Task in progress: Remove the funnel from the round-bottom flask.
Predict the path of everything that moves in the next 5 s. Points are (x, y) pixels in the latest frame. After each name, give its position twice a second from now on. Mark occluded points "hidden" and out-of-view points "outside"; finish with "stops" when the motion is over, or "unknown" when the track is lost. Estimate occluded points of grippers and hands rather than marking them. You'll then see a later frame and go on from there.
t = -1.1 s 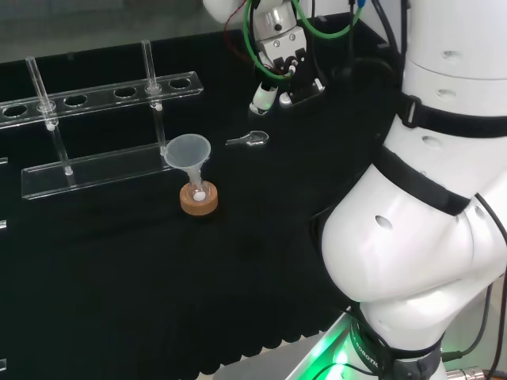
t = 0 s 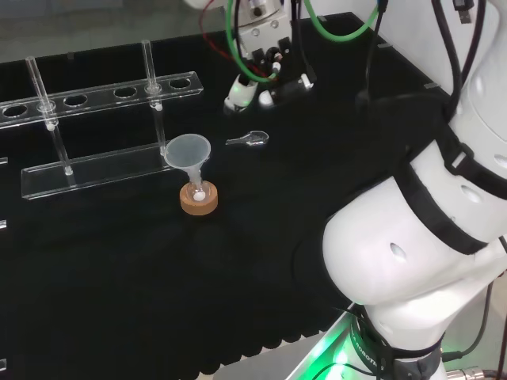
robot's hand: (238, 86) (204, 103) (183, 116) (171, 132) (164, 145) (161, 145) (164, 154) (166, 157) (174, 161) (184, 159) (190, 154)

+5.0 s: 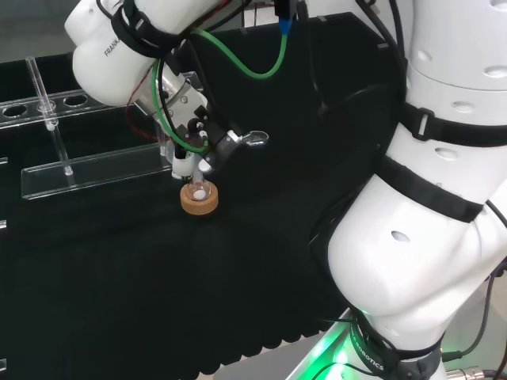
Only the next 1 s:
translucent plastic funnel: (189, 154) (188, 139) (187, 121)
robot's hand: (190, 154) (191, 140) (189, 123)

